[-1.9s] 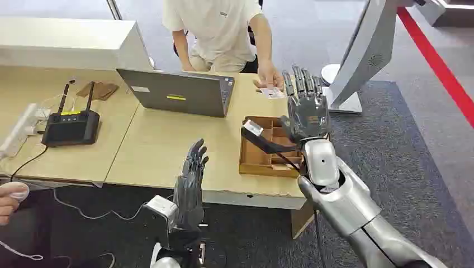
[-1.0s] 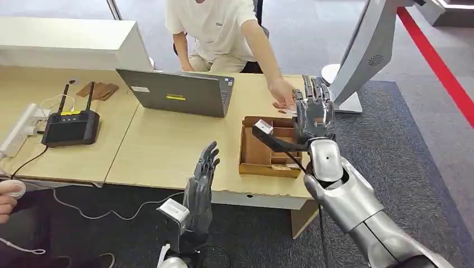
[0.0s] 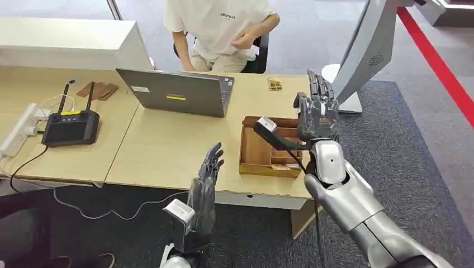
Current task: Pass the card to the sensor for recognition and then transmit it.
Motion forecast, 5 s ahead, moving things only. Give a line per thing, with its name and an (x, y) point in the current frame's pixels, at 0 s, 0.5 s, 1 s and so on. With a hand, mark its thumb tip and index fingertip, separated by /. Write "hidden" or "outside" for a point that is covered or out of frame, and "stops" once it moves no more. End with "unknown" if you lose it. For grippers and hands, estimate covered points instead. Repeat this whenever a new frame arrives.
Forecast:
left robot hand: (196, 179)/(219, 144) (184, 183)/(206, 145) (171, 187)/(193, 147) (161, 189)/(182, 149) (161, 189)/(182, 149) (161, 188)/(182, 149) (162, 188)/(182, 149) (166, 186)/(187, 147) (174, 184)/(197, 146) (183, 182)/(207, 145) (193, 180)/(218, 143)
right robot hand: (301, 117)/(298, 100) (310, 135)/(308, 119) (319, 153)/(318, 139) (326, 168)/(325, 155) (320, 174)/(317, 161) (324, 176)/(322, 163) (330, 177)/(329, 164) (329, 168)/(329, 155) (323, 147)/(321, 133) (316, 126)/(314, 111) (307, 114)/(303, 100)
seated person's left hand (image left): (196, 72)/(192, 76) (196, 72)/(192, 76) (197, 71)/(193, 76) (197, 71)/(194, 76) (200, 70)/(196, 76) (210, 61)/(206, 67) (214, 59)/(209, 66) (209, 67)/(201, 73) (206, 68)/(199, 73) (204, 69)/(197, 74) (201, 69)/(197, 74)
seated person's right hand (image right): (236, 38)/(233, 44) (236, 43)/(235, 48) (237, 47)/(238, 52) (238, 50)/(240, 55) (238, 47)/(242, 54) (227, 45)/(226, 52) (229, 50)/(225, 57) (252, 62)/(251, 71) (268, 72)/(268, 84) (284, 82)/(285, 96) (298, 96)/(304, 98)

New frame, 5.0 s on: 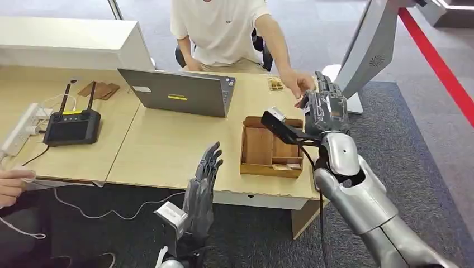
white ID card: hidden hidden (301, 100) (284, 95) (268, 89) (252, 84) stops
left robot hand: (193, 180)/(218, 143) (203, 181)/(229, 144) (211, 183)/(238, 147) (181, 186)/(202, 146) (151, 188)/(167, 146) (121, 191)/(132, 146) (111, 191)/(122, 144) (108, 186)/(118, 141) (116, 177)/(125, 134) (133, 166)/(141, 124) (144, 164)/(156, 121)
right robot hand: (307, 114)/(303, 100) (304, 115)/(300, 100) (300, 117)/(303, 93) (299, 133)/(314, 104) (299, 148)/(325, 114) (298, 164)/(335, 124) (281, 179)/(304, 135) (268, 191)/(276, 144) (263, 193)/(262, 151) (275, 190)/(270, 151) (281, 187)/(276, 150)
seated person's left hand (image left): (201, 69)/(197, 74) (201, 69)/(197, 74) (202, 68)/(198, 73) (202, 65)/(198, 70) (203, 61)/(199, 67) stops
seated person's right hand (image right): (298, 96)/(304, 98) (299, 97)/(307, 95) (300, 90)/(307, 88) (280, 83)/(287, 84) (260, 76)/(266, 81) (241, 68)/(245, 77) (224, 64)/(222, 71) (215, 62)/(209, 68) stops
operator's hand: (34, 174)/(24, 185) (31, 170)/(21, 184) outside outside outside outside outside (32, 235)/(27, 247) (47, 227)/(41, 239) (53, 228)/(47, 239) (54, 232)/(47, 243)

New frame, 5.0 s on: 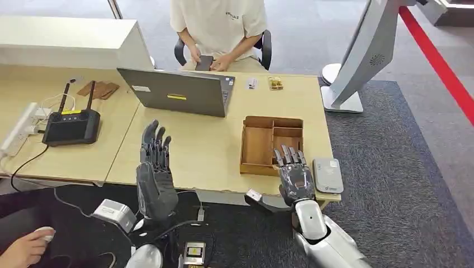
left robot hand: (144, 164)/(156, 121) (145, 167)/(157, 124) (146, 170)/(157, 127) (147, 173)/(157, 130) (151, 172)/(156, 130) (170, 166)/(157, 127) (183, 164)/(157, 126) (186, 167)/(157, 129) stops
right robot hand: (281, 187)/(276, 150) (274, 175)/(272, 145) (267, 163)/(268, 140) (260, 150)/(264, 135) (263, 157)/(265, 136) (270, 161)/(269, 140) (273, 162)/(270, 142) (274, 162)/(270, 142) (277, 161)/(273, 141) (280, 161)/(276, 141) (281, 161)/(279, 145)
seated person's right hand (image right): (216, 61)/(210, 68) (214, 61)/(208, 67) (213, 61)/(206, 67) (212, 61)/(204, 66) (215, 61)/(208, 67) (215, 60)/(209, 67) (215, 60)/(209, 67) (213, 60)/(208, 66) (213, 60)/(208, 66) (218, 58)/(213, 64) (252, 65)/(246, 72)
operator's hand: (54, 232)/(47, 243) (53, 233)/(46, 245) (53, 235)/(45, 247) (52, 237)/(44, 249) (52, 238)/(44, 250) (51, 239)/(44, 251) (50, 244)/(42, 257) (50, 249)/(42, 262) (51, 252)/(42, 264) stops

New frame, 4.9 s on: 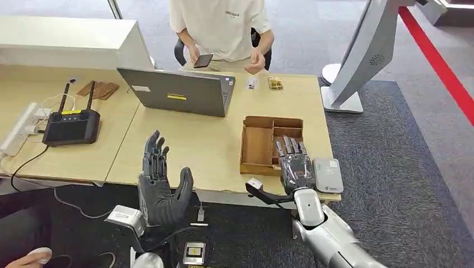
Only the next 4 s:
tan card: (281, 167) (283, 166) (285, 151) (286, 136) (290, 119) (301, 101) (300, 87) (269, 72) (267, 74)
left robot hand: (186, 168)/(158, 132) (186, 168)/(157, 131) (187, 166)/(159, 130) (189, 165)/(160, 129) (193, 163)/(165, 128) (209, 164)/(184, 127) (221, 171)/(198, 132) (220, 174)/(197, 135) (208, 182)/(183, 143)
right robot hand: (281, 161)/(278, 143) (284, 164)/(281, 152) (287, 149)/(285, 137) (290, 135)/(289, 122) (295, 121)/(294, 105) (307, 111)/(306, 84) (309, 109)/(309, 77) (300, 111)/(310, 67) (283, 118)/(321, 78)
seated person's right hand (image right): (253, 61)/(246, 68) (252, 80)/(249, 87) (259, 80)/(257, 90) (267, 79)/(265, 92) (278, 83)/(278, 96) (297, 96)/(303, 97) (298, 79)/(305, 83) (268, 69)/(275, 73) (266, 68)/(271, 71)
operator's hand: (50, 253)/(41, 265) (50, 254)/(41, 266) outside outside outside (19, 165)/(14, 179) (17, 163)/(10, 181) outside outside

